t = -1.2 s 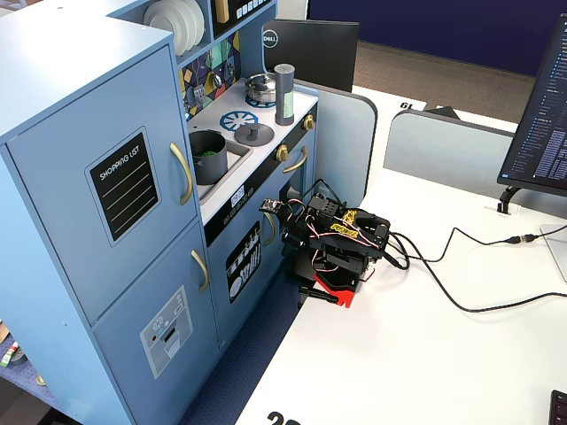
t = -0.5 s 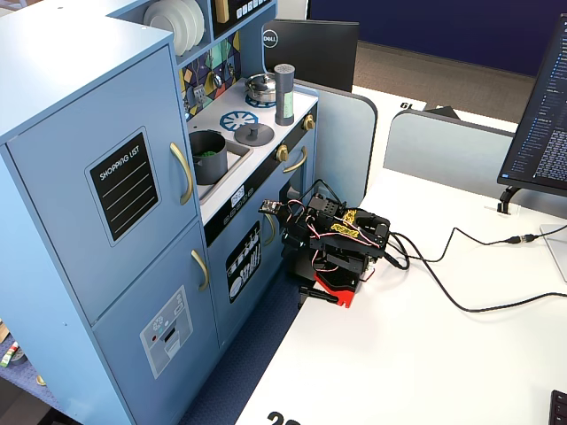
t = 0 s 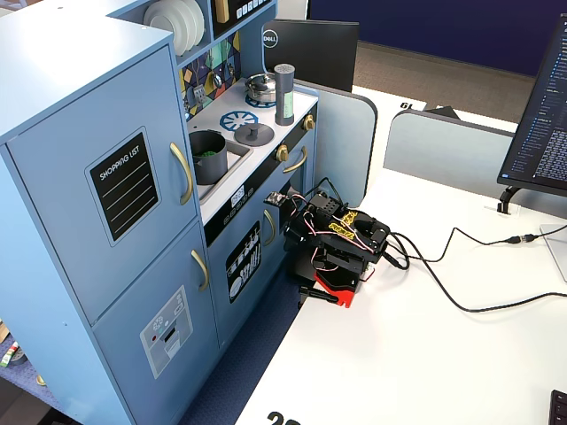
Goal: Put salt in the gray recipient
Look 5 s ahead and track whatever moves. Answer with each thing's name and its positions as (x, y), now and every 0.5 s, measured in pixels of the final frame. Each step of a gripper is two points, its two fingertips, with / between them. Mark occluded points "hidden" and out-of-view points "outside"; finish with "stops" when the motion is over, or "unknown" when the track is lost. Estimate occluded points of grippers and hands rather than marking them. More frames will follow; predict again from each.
gray salt shaker with green label: (284, 95) (284, 95) (284, 95) (284, 95) (284, 95) (279, 87) (250, 92) (219, 104) (206, 111) (192, 118) (185, 121)
black robot gripper: (285, 250)/(288, 249) (287, 202)/(295, 202) (278, 130)/(301, 128) (267, 108)/(294, 106) (261, 98)/(288, 98) (261, 85)/(283, 86) (238, 83)/(253, 95) (209, 89)/(220, 113) (197, 94)/(206, 120) (185, 99)/(192, 128) (179, 102)/(185, 132)

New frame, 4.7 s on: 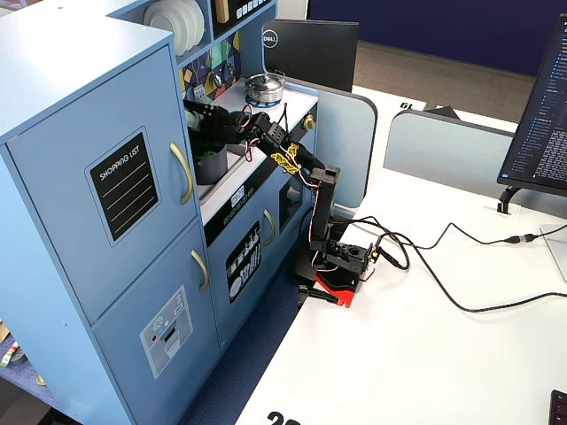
gray salt shaker with green label: (187, 120) (183, 121) (190, 123) (217, 86) (258, 72) (275, 81) (280, 91) (281, 94) stops
black robot gripper: (180, 101)/(187, 131) (178, 103)/(184, 133) (187, 112)/(184, 135) (212, 76)/(220, 95) (245, 65)/(264, 73) (261, 76)/(281, 81) (265, 86)/(286, 90) (266, 91)/(287, 94) (265, 97)/(289, 98) (267, 125)/(288, 125) (272, 186)/(283, 186)

